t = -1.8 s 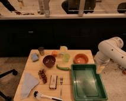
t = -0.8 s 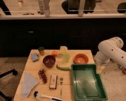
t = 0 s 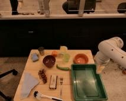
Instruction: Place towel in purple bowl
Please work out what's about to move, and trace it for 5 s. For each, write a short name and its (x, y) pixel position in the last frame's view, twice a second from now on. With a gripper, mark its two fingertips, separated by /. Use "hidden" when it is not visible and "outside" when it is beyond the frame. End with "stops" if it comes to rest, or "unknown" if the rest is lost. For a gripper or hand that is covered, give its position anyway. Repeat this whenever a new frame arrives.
robot's right gripper: (97, 73)/(94, 59) (97, 73)/(94, 59) (97, 73)/(94, 59) (97, 73)/(94, 59) (93, 76)/(87, 61) (88, 80)/(78, 66) (82, 83)/(71, 70) (78, 86)/(66, 73) (76, 87)/(64, 75) (76, 87)/(64, 75) (68, 89)/(55, 77)

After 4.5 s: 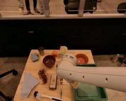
robot's right gripper: (76, 87)/(64, 75) (68, 89)/(55, 77) (59, 90)/(46, 80) (51, 91)/(38, 82) (46, 90)/(33, 82) (42, 90)/(29, 83) (43, 90)/(30, 83) (44, 89)/(31, 83) (36, 88)/(23, 83) (35, 89)/(22, 84) (34, 89)/(22, 85)

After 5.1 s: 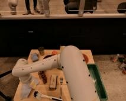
light blue towel: (29, 85) (29, 85) (29, 85) (28, 86) (28, 86) (27, 84) (28, 81) (30, 77) (31, 76) (32, 72) (35, 68)
robot's right gripper: (34, 89)/(22, 85) (34, 89)/(21, 85) (32, 88)/(24, 86) (29, 87)/(27, 86) (29, 87)/(26, 87) (27, 86)/(24, 85) (28, 80)/(26, 80) (32, 76)/(29, 75) (31, 76)/(29, 75) (32, 73)/(30, 73) (35, 67)/(33, 66)

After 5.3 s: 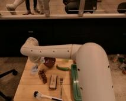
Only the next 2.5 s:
light blue towel: (38, 66) (41, 64) (41, 64) (42, 64) (43, 61) (45, 59)
robot's right gripper: (38, 66)/(36, 65) (41, 65)/(39, 64) (42, 64)/(40, 63) (42, 64)/(39, 63) (44, 61)/(42, 60) (46, 59)/(44, 58)

